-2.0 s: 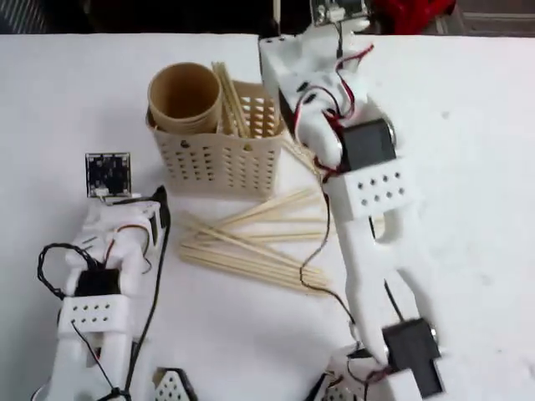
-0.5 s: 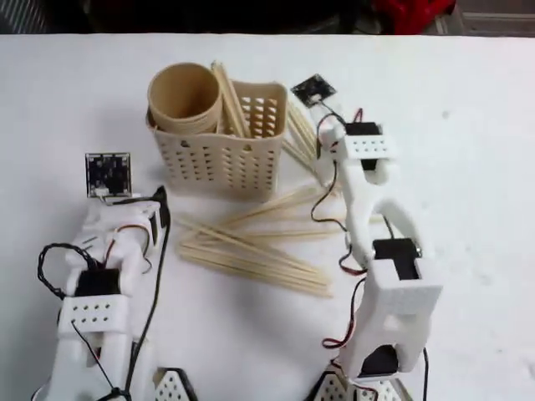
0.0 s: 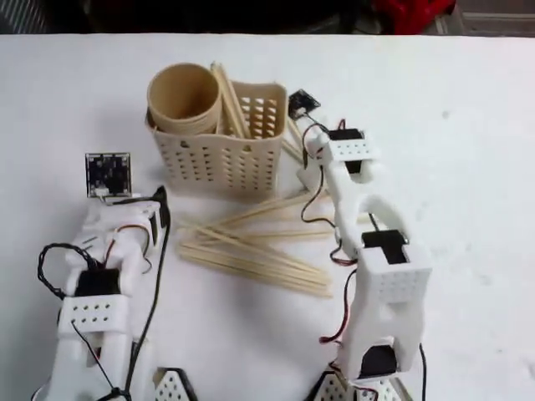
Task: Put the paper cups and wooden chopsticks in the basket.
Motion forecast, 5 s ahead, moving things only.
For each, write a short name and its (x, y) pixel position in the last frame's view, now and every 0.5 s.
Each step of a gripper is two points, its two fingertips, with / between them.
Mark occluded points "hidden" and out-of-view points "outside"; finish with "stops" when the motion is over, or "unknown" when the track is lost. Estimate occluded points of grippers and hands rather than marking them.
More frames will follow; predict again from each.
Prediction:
wooden chopstick: (326, 155) (326, 155) (358, 165) (377, 190) (380, 188) (382, 186) (385, 184) (399, 163) (404, 85) (348, 78) (291, 71)
wooden chopstick: (336, 177) (339, 177) (369, 190) (387, 219) (389, 222) stops
wooden chopstick: (324, 159) (325, 159) (354, 168) (374, 200) stops
wooden chopstick: (327, 169) (329, 169) (359, 177) (375, 210) stops
wooden chopstick: (323, 170) (326, 169) (356, 177) (370, 207) stops
wooden chopstick: (320, 175) (323, 170) (341, 174) (354, 200) stops
wooden chopstick: (314, 220) (314, 221) (315, 225) (317, 236) stops
right gripper: (311, 185)/(326, 175) (327, 181)/(341, 171) (368, 197)/(383, 189) (384, 237)/(399, 228) (385, 203)/(401, 193) (380, 188)/(394, 180) (381, 185)/(389, 181) (395, 165)/(403, 162) (399, 101)/(408, 99) (342, 84)/(351, 82) (285, 66)/(294, 64)

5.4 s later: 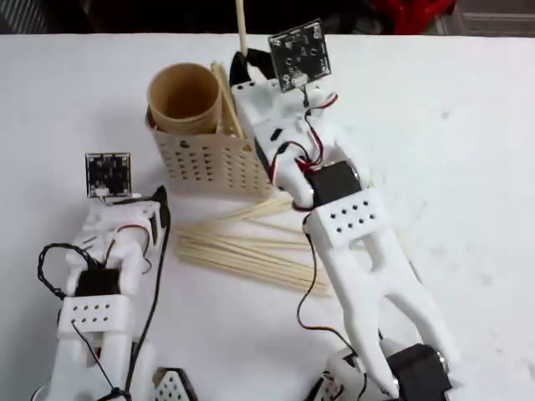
wooden chopstick: (246, 65) (236, 100) (233, 109) stops
wooden chopstick: (390, 224) (390, 224) (390, 224) (390, 224) (393, 223) (397, 223) (401, 223) stops
right gripper: (239, 53)/(248, 50) (272, 108)/(293, 101) (368, 195)/(387, 185) (386, 212)/(403, 202) (387, 216)/(403, 207) (391, 218)/(405, 210) (398, 211)/(411, 203) (398, 212)/(411, 205) (399, 213)/(411, 206) (409, 212)/(420, 205) (404, 217)/(416, 211)

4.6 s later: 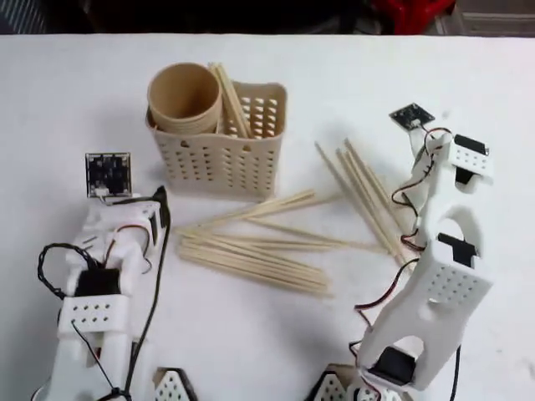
wooden chopstick: (403, 223) (401, 225) (400, 234) (400, 237) (406, 237) (419, 237) (420, 240) (420, 243) (420, 243) (421, 243) (427, 240)
wooden chopstick: (380, 197) (380, 198) (376, 200) (376, 200) (378, 200) (396, 196) (399, 197) (402, 199) stops
right gripper: (411, 211)/(423, 205) (402, 219)/(414, 212) (398, 230)/(410, 223) (389, 227)/(402, 221) (394, 228)/(406, 221) (412, 223)/(425, 217) (414, 228)/(427, 222) (415, 233)/(428, 227) (414, 235)/(428, 229) (410, 238)/(423, 232) (419, 232)/(428, 228)

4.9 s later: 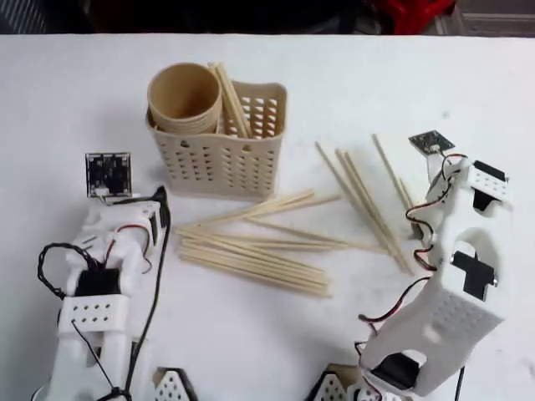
wooden chopstick: (425, 241) (430, 231) (405, 185) (308, 79) (256, 62) (241, 100) (237, 110) stops
wooden chopstick: (402, 195) (407, 198) (406, 198) (406, 198) (406, 198) (406, 198) (406, 198) (406, 198) (405, 198) (405, 198) (418, 188)
right gripper: (417, 234)/(426, 230) (422, 221)/(430, 218) (395, 169)/(404, 167) (301, 73)/(313, 72) (247, 44)/(259, 43) (272, 80)/(292, 75) (370, 177)/(390, 168) (394, 201)/(412, 192) (395, 204)/(411, 195) (396, 206)/(410, 199) (414, 194)/(423, 190)

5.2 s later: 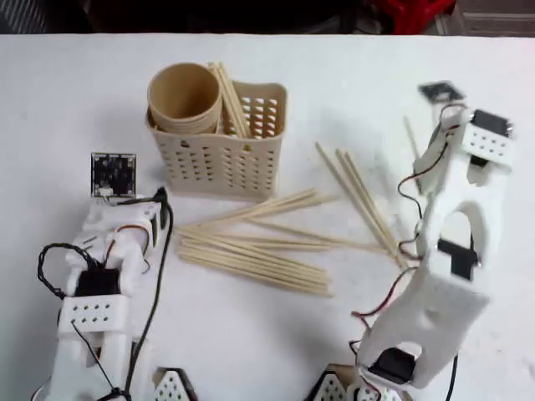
wooden chopstick: (423, 184) (402, 113) (308, 82) (266, 68) (239, 101) (235, 109) stops
wooden chopstick: (380, 212) (380, 212) (380, 212) (380, 212) (380, 212) (380, 212) (380, 212) (380, 212) (383, 211) (387, 209) (390, 208)
wooden chopstick: (372, 210) (372, 210) (372, 210) (372, 210) (372, 210) (372, 210) (372, 210) (373, 209) (376, 207) (381, 206) (384, 206)
wooden chopstick: (317, 236) (317, 236) (317, 236) (317, 236) (317, 236) (317, 236) (316, 235) (311, 233) (309, 230) stops
right gripper: (420, 190)/(428, 187) (397, 150)/(407, 149) (302, 70)/(314, 68) (260, 56)/(270, 52) (264, 93)/(285, 85) (345, 184)/(366, 174) (363, 215)/(381, 205) (367, 220)/(382, 211) (373, 217)/(388, 208) (380, 210)/(395, 202) (385, 205)/(399, 196)

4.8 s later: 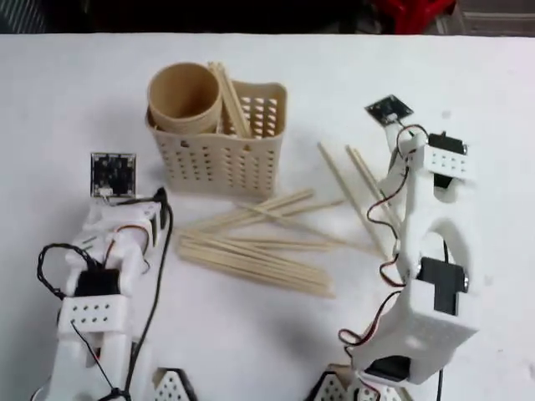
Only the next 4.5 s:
wooden chopstick: (390, 208) (390, 207) (395, 199) (381, 166) (309, 106) (250, 63) (245, 83) (240, 104) stops
right gripper: (385, 203)/(400, 195) (384, 207)/(397, 199) (391, 200)/(399, 196) (376, 163)/(384, 161) (303, 97)/(311, 95) (255, 57)/(265, 54) (308, 122)/(321, 115) (362, 186)/(378, 177) (369, 198)/(385, 189) (371, 196)/(382, 190)

